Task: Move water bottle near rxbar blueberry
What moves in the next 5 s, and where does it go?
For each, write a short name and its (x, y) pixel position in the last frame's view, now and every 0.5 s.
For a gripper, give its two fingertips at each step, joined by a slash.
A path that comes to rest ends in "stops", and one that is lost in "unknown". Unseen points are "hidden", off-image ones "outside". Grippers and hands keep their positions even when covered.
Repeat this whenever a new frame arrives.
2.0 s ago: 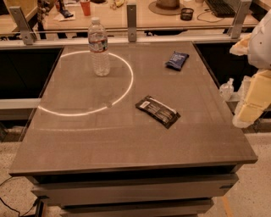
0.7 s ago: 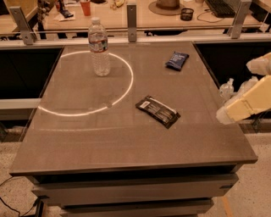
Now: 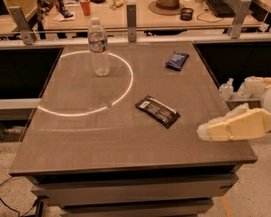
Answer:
robot gripper: (199, 132)/(246, 81) (189, 128)/(240, 83) (179, 124)/(235, 85) (167, 119)/(226, 86) (151, 114)/(212, 85) (130, 111)/(188, 82) (112, 105)/(171, 79) (97, 99)/(157, 75) (87, 98)/(144, 75) (88, 94)/(141, 74) (88, 87)/(140, 68)

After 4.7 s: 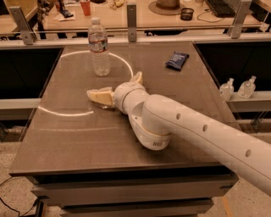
clear water bottle: (99, 48) (99, 48) (99, 48) (99, 48) (99, 48) (99, 48) (99, 48) (99, 48) (104, 48) (110, 49) (116, 50)
robot gripper: (88, 93)/(140, 73) (88, 85)/(139, 66) (87, 77)/(138, 58) (81, 70)/(133, 52) (76, 65)/(127, 49) (74, 62)/(121, 48) (80, 58)/(115, 47) (86, 55)/(110, 47) (92, 56)/(114, 48) (98, 57)/(120, 50) (104, 58)/(126, 52)

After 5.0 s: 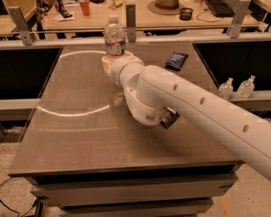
clear water bottle: (116, 50) (139, 51) (161, 53) (190, 53) (216, 52) (244, 47) (255, 47) (252, 48) (237, 49) (227, 49) (225, 48)
robot gripper: (104, 58)/(126, 52) (126, 61)/(151, 54) (148, 64)/(175, 57) (174, 64)/(205, 58) (197, 61)/(231, 57) (223, 56)/(256, 54) (235, 54)/(266, 53) (234, 56)/(262, 53) (219, 57)/(248, 53) (210, 58)/(239, 53) (207, 57)/(236, 53)

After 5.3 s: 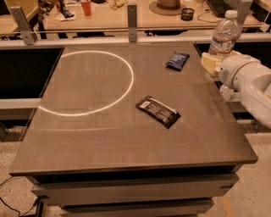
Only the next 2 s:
clear water bottle: (221, 47) (214, 44) (206, 45) (199, 47) (191, 49)
robot gripper: (203, 56)/(232, 52) (197, 53)/(224, 49) (190, 53)/(216, 49) (183, 55)/(208, 51) (177, 56)/(200, 53)

